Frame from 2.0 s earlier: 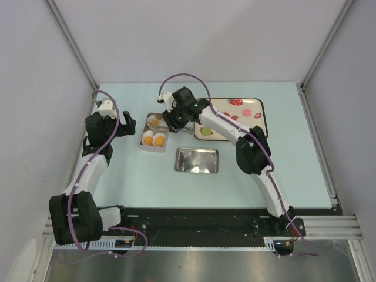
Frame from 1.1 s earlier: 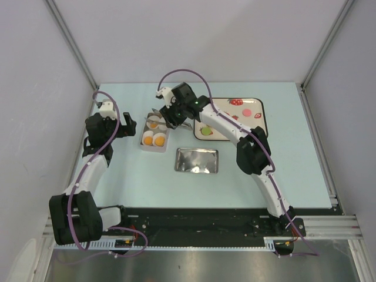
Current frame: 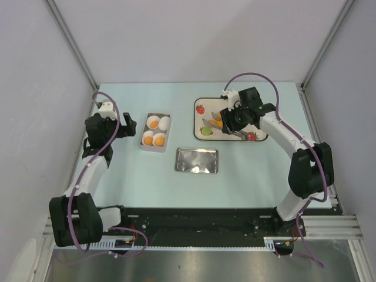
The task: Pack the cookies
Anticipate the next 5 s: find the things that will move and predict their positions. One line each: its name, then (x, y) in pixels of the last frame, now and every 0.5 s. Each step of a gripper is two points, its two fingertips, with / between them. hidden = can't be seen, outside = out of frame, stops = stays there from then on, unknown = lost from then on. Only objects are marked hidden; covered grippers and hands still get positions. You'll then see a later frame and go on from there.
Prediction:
metal tongs: (224, 127) (227, 133) (225, 135) (224, 137) (223, 138) (223, 138) (222, 135) (214, 124) (197, 115) (193, 121) (202, 130)
round green cookie: (206, 131) (206, 131) (206, 131) (207, 130) (207, 130) (206, 130) (205, 126) (194, 123) (176, 130) (182, 138) (183, 137)
robot's right gripper: (223, 131)/(230, 127) (225, 138)/(232, 133) (224, 139)/(230, 135) (222, 140)/(228, 136) (221, 141)/(228, 137) (222, 141)/(227, 137) (222, 139)/(226, 136) (216, 125)/(220, 122) (191, 119)/(194, 115) (192, 126)/(195, 122) (201, 134)/(205, 130)

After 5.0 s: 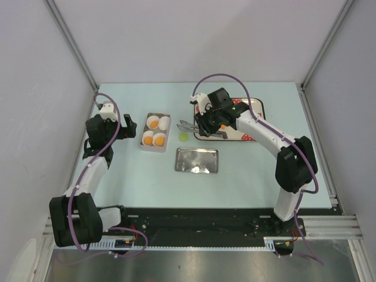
metal tongs: (202, 130) (206, 133) (205, 135) (204, 137) (203, 140) (203, 141) (203, 141) (201, 137) (197, 127) (189, 123) (183, 124)
round green cookie: (183, 137) (183, 137) (183, 137) (184, 137) (184, 136) (184, 136) (184, 135) (183, 132) (177, 120) (169, 117) (164, 118)
robot's right gripper: (201, 134)/(205, 130) (205, 138)/(210, 133) (204, 139)/(210, 133) (202, 143)/(209, 137) (201, 146)/(207, 140) (201, 146)/(207, 140) (202, 145)/(206, 141) (201, 141)/(204, 137) (196, 130)/(200, 126) (186, 123)/(190, 119) (182, 127)/(185, 123)

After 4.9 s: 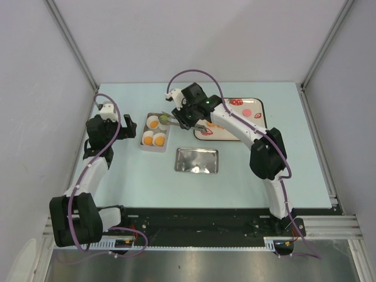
metal tongs: (183, 123) (182, 124) (182, 126) (180, 125) (181, 123) (190, 112) (234, 105) (252, 112) (270, 120) (284, 126) (281, 132)
robot's right gripper: (182, 127)/(186, 123) (182, 128)/(185, 124) (181, 129)/(185, 124) (180, 130)/(185, 123) (181, 130)/(186, 124) (187, 113)/(193, 107) (238, 105)/(246, 102) (273, 113)/(281, 113) (281, 121)/(290, 122) (280, 130)/(288, 130) (277, 135)/(285, 136)

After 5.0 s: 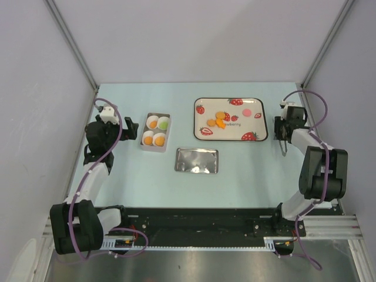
metal tongs: (281, 133) (278, 140) stops
robot's left gripper: (119, 122)/(137, 124) (119, 122)/(137, 123) (119, 122)/(138, 124) (119, 122)/(138, 124) (120, 122)/(139, 125) (127, 128)/(144, 135) (131, 129)/(148, 138) (131, 130)/(148, 135) (131, 118)/(147, 121) (138, 124)/(149, 126) (140, 126)/(146, 128)
robot's right gripper: (277, 135)/(285, 136) (274, 142)/(283, 142) (272, 141)/(284, 141) (271, 141)/(286, 141) (264, 124)/(282, 121) (228, 139)/(240, 132) (218, 154)/(228, 147) (215, 157)/(224, 150) (216, 154)/(221, 150) stops

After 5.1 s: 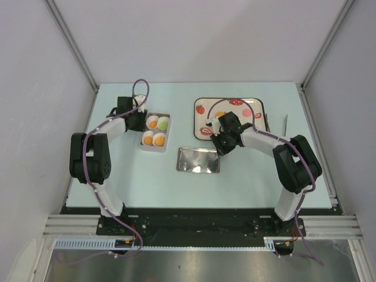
round orange cookie: (153, 125) (153, 125) (153, 125) (153, 126) (153, 130) (153, 135) (157, 140) (164, 142) (169, 143) stops
round green cookie: (163, 125) (163, 125) (164, 126) (164, 128) (163, 133) (163, 138) (167, 143) (175, 144) (180, 145) stops
cookie tin with paper cups: (156, 132) (156, 132) (155, 133) (155, 135) (154, 138) (154, 144) (158, 150) (167, 151) (173, 152) (175, 153) (176, 154)
tin lid, silver inside and blue on top: (199, 160) (198, 160) (197, 160) (196, 160) (196, 160) (199, 162) (209, 168) (219, 162) (226, 157) (226, 154) (226, 151)
robot's left gripper: (140, 126)/(146, 128) (144, 128)/(146, 129) (145, 129)/(146, 130) (146, 129)/(146, 129) (145, 133)/(145, 133) (144, 140)/(144, 140) (149, 146)/(149, 146) (158, 149)/(158, 149) (165, 150)/(165, 150) (166, 152)/(169, 152) (162, 149)/(172, 149)
robot's right gripper: (219, 154)/(222, 151) (220, 154)/(223, 152) (219, 156)/(222, 155) (218, 154)/(221, 151) (215, 157)/(220, 154) (216, 157)/(218, 155) (226, 153)/(226, 153) (236, 147)/(236, 147) (243, 143)/(243, 143) stops

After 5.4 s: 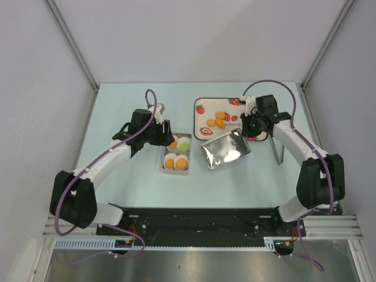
tin lid, silver inside and blue on top: (226, 149) (216, 132) (212, 128) (209, 128) (202, 121) (200, 111) (200, 106) (199, 111) (198, 110) (200, 108) (204, 106)
robot's left gripper: (164, 138)/(174, 140) (185, 133)/(193, 138) (189, 135)/(197, 140) (196, 132)/(200, 135) (196, 131)/(197, 132) (192, 118)/(193, 119) (188, 117)/(190, 118) (192, 117)/(194, 118) (195, 119)/(196, 121) (191, 122)/(197, 128) (175, 124)/(186, 134)
robot's right gripper: (242, 134)/(242, 134) (235, 119)/(235, 119) (232, 114)/(232, 114) (228, 115)/(228, 115) (223, 117)/(230, 115) (218, 108)/(227, 105) (211, 102)/(218, 103) (207, 104)/(212, 106) (203, 107)/(205, 108) (203, 106)/(204, 107) (212, 99)/(212, 100)

